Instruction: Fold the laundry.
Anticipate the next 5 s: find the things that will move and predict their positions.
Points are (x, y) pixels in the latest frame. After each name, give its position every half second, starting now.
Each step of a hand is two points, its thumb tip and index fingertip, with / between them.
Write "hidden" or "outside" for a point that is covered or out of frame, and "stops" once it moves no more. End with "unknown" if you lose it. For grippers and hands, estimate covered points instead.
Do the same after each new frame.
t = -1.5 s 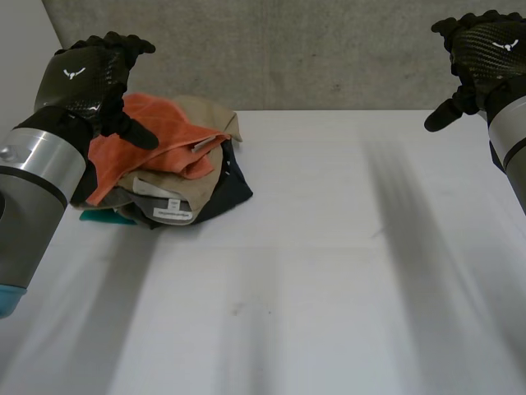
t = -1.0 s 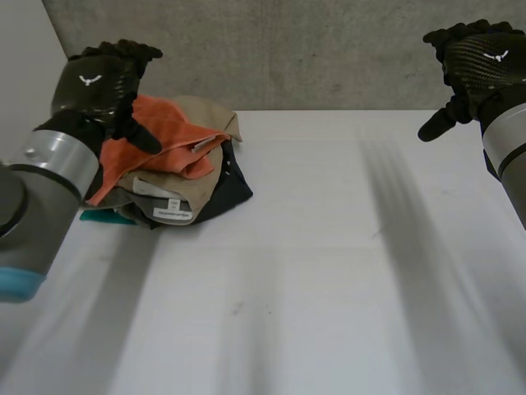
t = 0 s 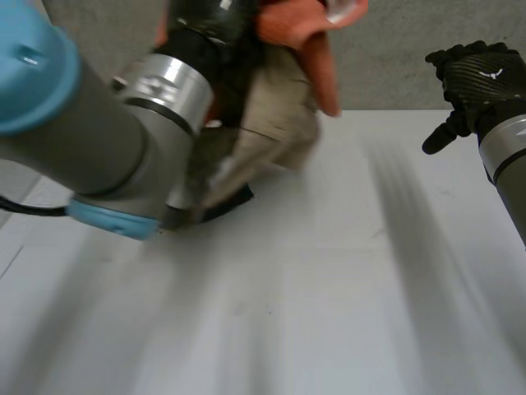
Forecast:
orange towel: (259, 29) (276, 111) (294, 193) (367, 194) (393, 212) (407, 214) (407, 220) (407, 224) (404, 226) (393, 214) (381, 201)
khaki shorts: (230, 128) (254, 170) (279, 212) (283, 221) (280, 221) (111, 115) (103, 166) (95, 169) (29, 189) (29, 187) (29, 184)
dark navy shorts: (175, 171) (173, 171) (171, 170) (171, 170) (171, 170) (171, 170) (171, 170) (171, 163) (53, 138) (61, 142) (69, 146)
grey towel: hidden hidden (136, 185) (136, 185) hidden (136, 185) hidden (160, 181) (111, 169) (114, 170) (117, 171)
left robot hand: (259, 53)/(267, 8) (231, 152)/(247, 92) (203, 250)/(226, 176) (226, 254)/(251, 185) (240, 217)/(253, 178) outside (167, 158)/(187, 99) (191, 183)/(200, 148) (76, 155)/(76, 122) (133, 169)/(136, 140) (191, 183)/(197, 158)
right robot hand: (427, 148)/(428, 58) (373, 183)/(367, 118) (320, 218)/(306, 179) (423, 169)/(418, 140) (473, 193)/(467, 160) (488, 189)/(482, 156) (473, 204)/(465, 171) (469, 216)/(461, 183) (459, 224)/(447, 189) (444, 184)/(432, 146) (430, 143)/(417, 102)

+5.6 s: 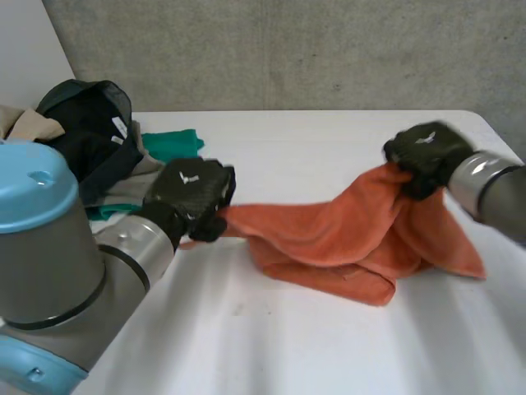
orange towel: (353, 235) (345, 234) (337, 235) (329, 169) (333, 107) (332, 89) (318, 185) (329, 214) (341, 249) (341, 238) (341, 227)
left robot hand: (221, 226)/(228, 204) (215, 216)/(220, 196) (210, 214)/(215, 193) (118, 62)/(114, 43) (138, 48)/(135, 28) (161, 78)/(161, 57) (178, 208)/(186, 184) (170, 246)/(184, 218) (180, 274)/(200, 236) (193, 251)/(213, 200) (206, 227)/(227, 163)
right robot hand: (407, 189)/(390, 160) (448, 229)/(430, 165) (429, 241)/(417, 214) (524, 111)/(516, 87) (505, 80)/(492, 50) (478, 94)/(465, 62) (461, 221)/(454, 200) (500, 253)/(493, 230) (523, 270)/(516, 241) (516, 265)/(506, 234) (509, 260)/(496, 228)

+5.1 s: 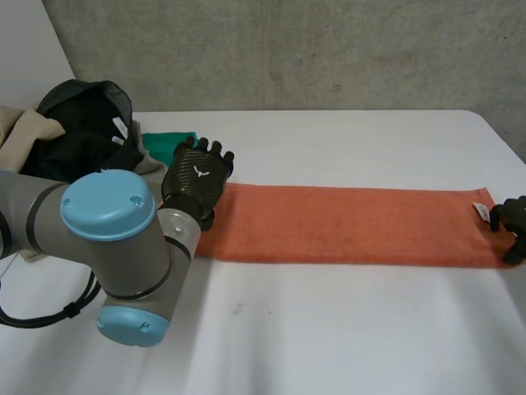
orange towel: (341, 225) (356, 226) (347, 229) (327, 233) (324, 230) (321, 230) (312, 233) (304, 236) (302, 237) (300, 237) (334, 206)
left robot hand: (209, 222)/(229, 156) (198, 217)/(218, 140) (218, 216)/(241, 139) (256, 218)/(281, 153) (258, 219)/(269, 174) (222, 228)/(236, 157) (256, 222)/(274, 143) (272, 232)/(292, 160) (259, 255)/(283, 186) (265, 252)/(298, 172) (275, 235)/(312, 149)
right robot hand: (508, 259)/(494, 226) (421, 205)/(395, 169) (390, 217)/(360, 169) (398, 266)/(370, 203) (411, 272)/(387, 228) (365, 222)/(341, 191) (343, 222)/(322, 168) (347, 236)/(328, 168) (357, 250)/(339, 190) (339, 271)/(332, 214) (371, 225)/(369, 184)

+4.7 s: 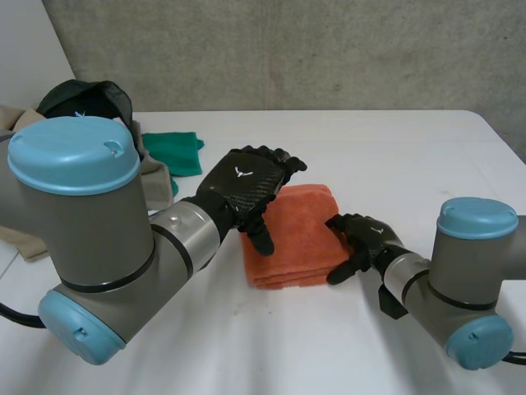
orange towel: (299, 237) (358, 185) (479, 154) (493, 165) stops
khaki shorts: (29, 183) (29, 183) (29, 183) (29, 183) (29, 183) (29, 183) (26, 148) (75, 140) (184, 189) (205, 199) (135, 195)
dark navy shorts: (74, 148) (74, 148) (74, 148) (74, 148) (74, 148) (74, 148) (97, 111) (183, 94) (300, 207) (314, 233) (312, 230)
left robot hand: (267, 250)/(304, 167) (280, 226)/(318, 137) (300, 223)/(343, 131) (294, 218)/(334, 127) (208, 150)/(222, 63) (80, 141)/(67, 85) outside outside (270, 148)/(297, 53) (224, 194)/(249, 118) (161, 168)/(176, 95)
right robot hand: (332, 279)/(329, 223) (397, 189)/(396, 157) (506, 158)/(517, 132) (499, 180)/(509, 141) (449, 170)/(428, 97) (411, 248)/(370, 180) (405, 263)/(362, 196) (406, 264)/(363, 197) (435, 246)/(407, 176) (371, 272)/(335, 203) (361, 267)/(331, 212)

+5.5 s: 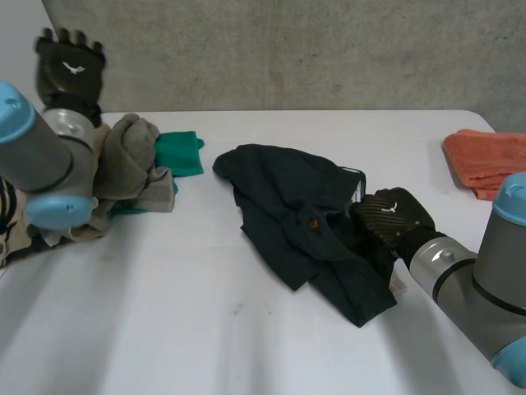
dark navy shorts: (312, 226) (312, 226) (308, 229) (288, 240) (284, 249) (277, 246) (293, 175) (316, 87) (324, 175) (334, 217) (337, 221)
left robot hand: (97, 122)/(99, 47) (213, 187)/(222, 140) (305, 227)/(322, 196) (303, 167)/(332, 104) (238, 232)/(264, 155) (240, 274)/(254, 229) outside outside (228, 239)/(245, 185) (226, 281)/(248, 231) (226, 263)/(250, 213)
right robot hand: (372, 251)/(351, 212) (397, 245)/(368, 181) (420, 240)/(387, 157) (436, 241)/(409, 158) (420, 253)/(384, 169) (382, 261)/(359, 213) (407, 167)/(393, 134) (448, 48)/(441, 22) (409, 186)/(398, 158) (431, 259)/(413, 222) (446, 277)/(425, 237)

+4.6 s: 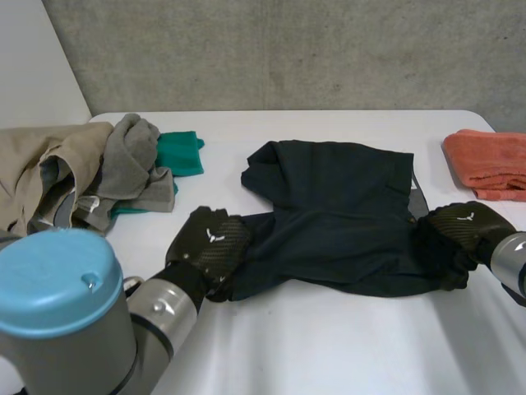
dark navy shorts: (337, 221) (337, 221) (336, 229) (337, 243) (324, 72) (301, 145) (302, 211) (311, 257) (304, 196) (302, 206) (302, 206)
left robot hand: (226, 292)/(248, 243) (226, 255)/(251, 206) (218, 300)/(240, 257) (231, 259)/(254, 211) outside (212, 221)/(230, 185) (203, 241)/(223, 203) (191, 267)/(214, 226) (214, 136)/(217, 105) (219, 148)/(233, 80) (224, 230)/(236, 183)
right robot hand: (440, 267)/(420, 228) (448, 280)/(427, 239) (454, 260)/(432, 225) (449, 253)/(428, 223) (458, 53)/(447, 44) (404, 176)/(386, 145) (406, 247)/(385, 212) (427, 281)/(404, 251) (380, 165)/(362, 138) (394, 173)/(372, 116) (388, 243)/(373, 212)

